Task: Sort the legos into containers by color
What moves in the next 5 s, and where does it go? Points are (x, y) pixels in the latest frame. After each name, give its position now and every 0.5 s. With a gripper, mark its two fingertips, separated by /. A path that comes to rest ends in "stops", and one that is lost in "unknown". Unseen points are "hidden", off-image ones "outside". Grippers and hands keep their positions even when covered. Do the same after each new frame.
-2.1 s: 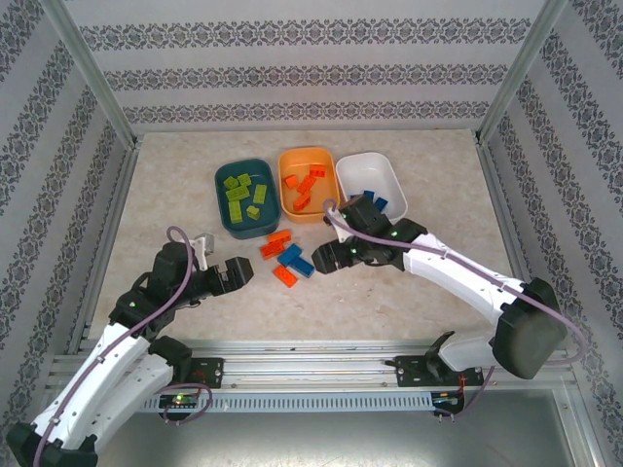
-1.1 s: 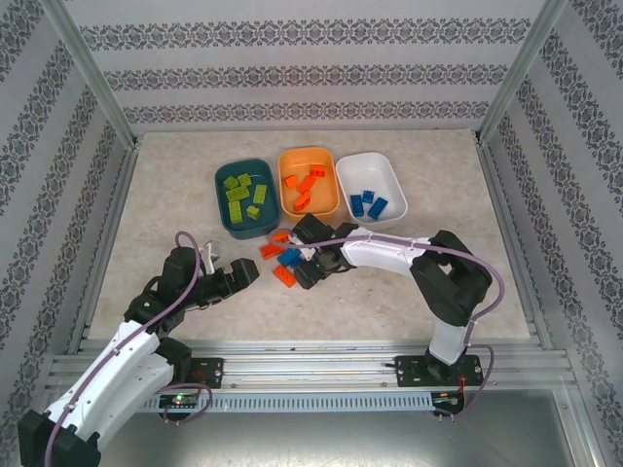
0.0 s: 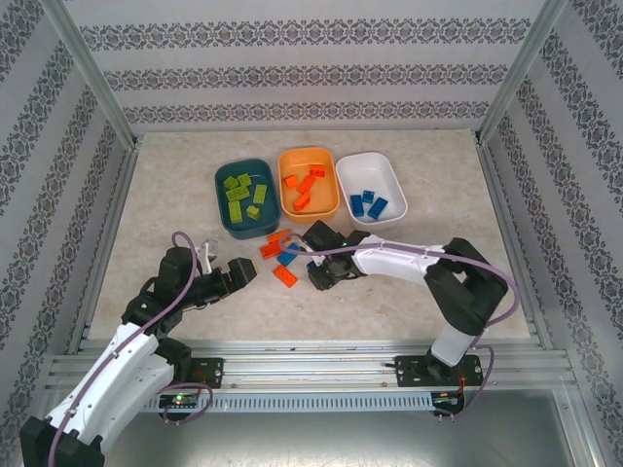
blue lego brick: (316, 270) (350, 208) (363, 184) stops
blue lego brick: (289, 255) (289, 255) (289, 255) (289, 255) (289, 255) hidden hidden hidden (296, 255) (325, 257) hidden
robot's left gripper: (235, 281)/(256, 269) (238, 285)/(263, 275) (246, 292)/(277, 289) (240, 289)/(271, 287) (236, 285)/(267, 283) (228, 278)/(258, 275) (222, 281)/(252, 278) (221, 282)/(252, 279) (221, 281)/(252, 278) (222, 282)/(253, 279) (231, 288)/(261, 284)
robot's right gripper: (318, 280)/(326, 274) (337, 226)/(346, 223) (367, 183)/(376, 185) (355, 183)/(369, 188) (345, 180)/(369, 183) (292, 264)/(315, 252) (281, 262)/(303, 248) (279, 263)/(300, 248) (282, 258)/(299, 248) (323, 256)/(341, 251) (376, 192)/(396, 195)

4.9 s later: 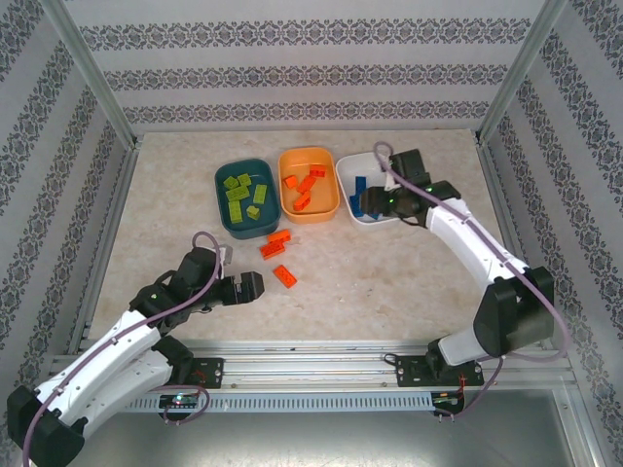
robot's left gripper: (230, 287)/(260, 283) (231, 289)/(261, 286) (231, 289)/(261, 286) (235, 295)/(265, 292) (216, 273)/(246, 268) (211, 278)/(240, 273) (210, 280)/(240, 274) (210, 280)/(240, 275) (210, 281)/(240, 275) (216, 285)/(246, 280) (231, 289)/(260, 284)
robot's right gripper: (366, 203)/(386, 204) (375, 177)/(391, 187) (364, 174)/(383, 188) (336, 162)/(359, 170) (291, 284)/(312, 272) (280, 292)/(299, 277) (280, 288)/(297, 275) (282, 287)/(293, 278) (300, 278)/(311, 272) (327, 227)/(338, 226) (315, 182)/(324, 184)

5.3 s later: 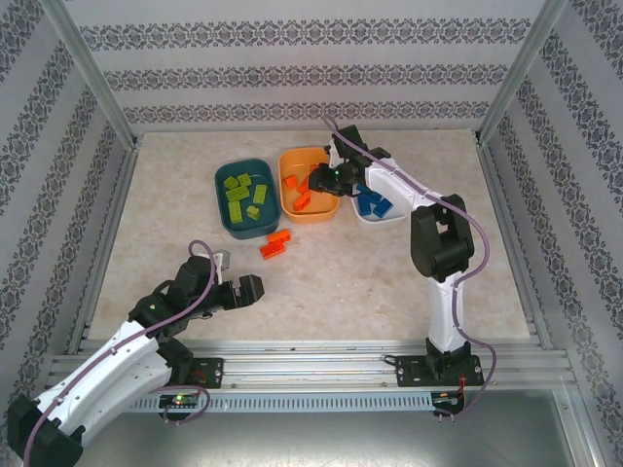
robot's left gripper: (233, 291)/(261, 285) (233, 291)/(262, 286) (234, 292)/(262, 287) (242, 276)/(273, 275) (246, 270)/(278, 269) (249, 261)/(282, 254) (254, 263)/(286, 256) (258, 258)/(289, 252) (258, 258)/(282, 254) (258, 261)/(278, 258) (279, 235)/(300, 233)
robot's right gripper: (312, 186)/(321, 189) (311, 186)/(325, 190) (309, 189)/(325, 194) (322, 224)/(339, 228) (339, 247)/(361, 252) (353, 253)/(377, 257) (354, 258)/(378, 261) (354, 258)/(376, 261) (353, 258)/(376, 261) (354, 261)/(377, 265) (357, 265)/(380, 269)

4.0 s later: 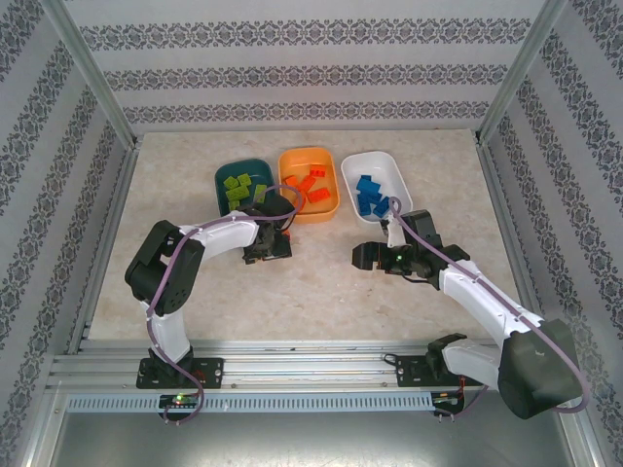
orange lego brick: hidden hidden hidden hidden (304, 184) (320, 184) stops
robot's left gripper: (258, 258)/(282, 254) (258, 261)/(278, 258) (278, 237)/(299, 235) (305, 184)/(324, 183) (292, 181)/(315, 179) (285, 189)/(315, 186) (222, 236)/(257, 233) (205, 245)/(241, 241) (204, 250)/(239, 246) (205, 253)/(240, 248) (207, 259)/(240, 251)
robot's right gripper: (353, 258)/(376, 261) (354, 261)/(377, 265) (357, 264)/(380, 268) (362, 269)/(385, 273) (362, 274)/(385, 278) (347, 281)/(373, 282) (285, 261)/(315, 252) (264, 248)/(293, 235) (269, 245)/(290, 236) (286, 252)/(305, 246) (313, 198)/(332, 197)

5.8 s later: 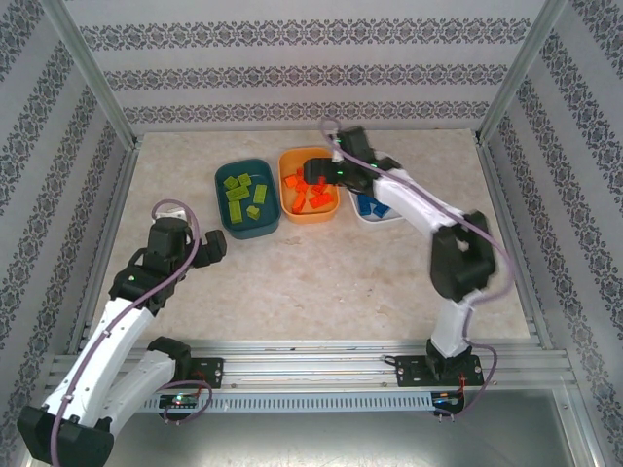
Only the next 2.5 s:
robot's left gripper: (180, 245)/(217, 237) (170, 227)/(207, 222) (175, 232)/(209, 230) (187, 222)/(220, 224) (176, 221)/(210, 219) (176, 221)/(210, 219)
robot's right gripper: (310, 171)/(340, 172) (400, 211)/(433, 213) (398, 216)/(430, 215) (398, 215)/(430, 213) (402, 211)/(434, 211) (402, 211)/(435, 211)

